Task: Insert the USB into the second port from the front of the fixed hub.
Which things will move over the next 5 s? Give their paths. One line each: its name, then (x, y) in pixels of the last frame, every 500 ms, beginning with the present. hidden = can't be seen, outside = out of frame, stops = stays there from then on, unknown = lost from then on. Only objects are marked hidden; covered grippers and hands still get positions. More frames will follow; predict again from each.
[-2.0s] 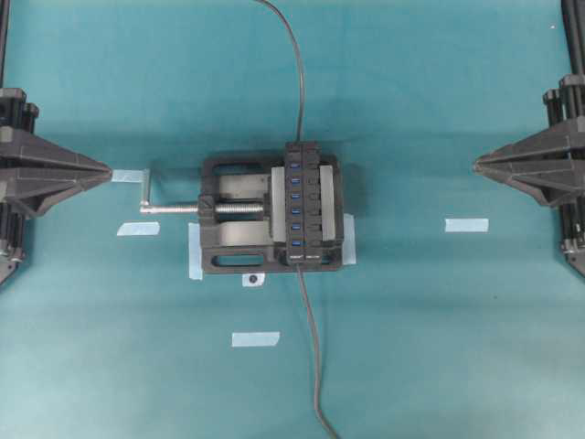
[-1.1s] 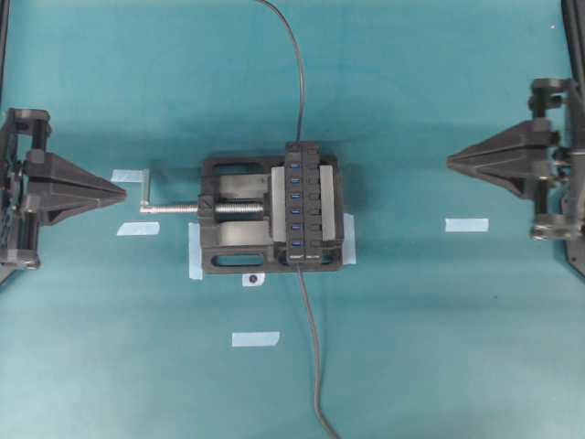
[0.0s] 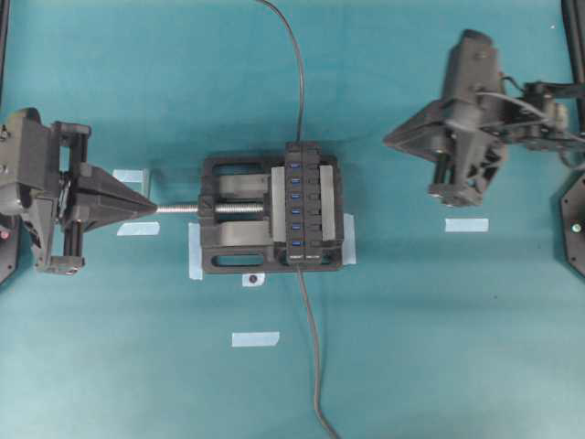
robot's right gripper: (407, 140) (366, 137) (335, 138) (329, 137) (327, 137) (314, 137) (306, 139) (306, 139) (306, 142) (305, 143) (305, 135)

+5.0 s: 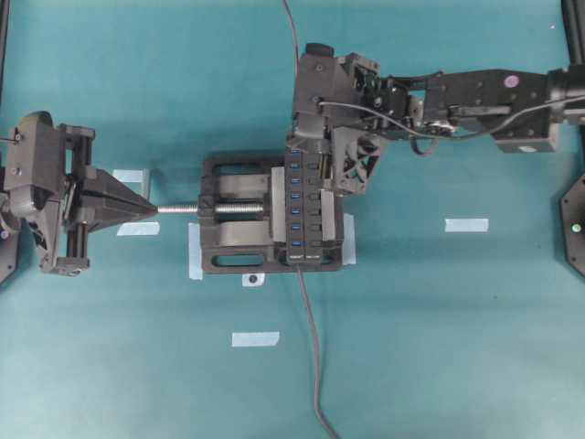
black USB plug with cable: (294, 138) (293, 144) (293, 154) hidden hidden hidden hidden hidden hidden hidden hidden
robot's right gripper: (305, 135) (306, 139) (307, 148) (307, 175) (308, 199) (306, 216) (306, 219) (308, 219) (315, 218) (322, 216) (319, 215)

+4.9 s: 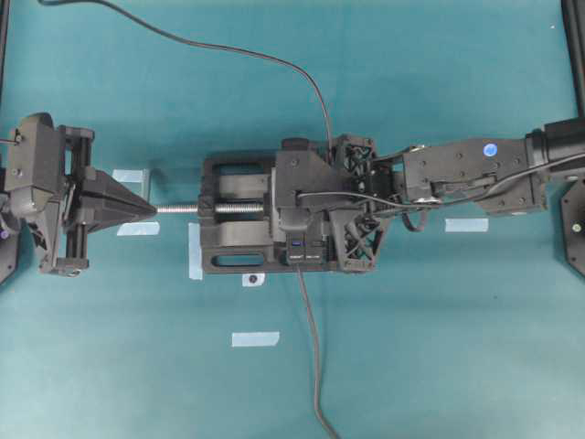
robot's right gripper: (321, 215) (315, 216) (313, 218) (313, 220) (316, 223) (315, 222) (312, 218) (313, 217) (330, 210) (349, 209) (356, 208)

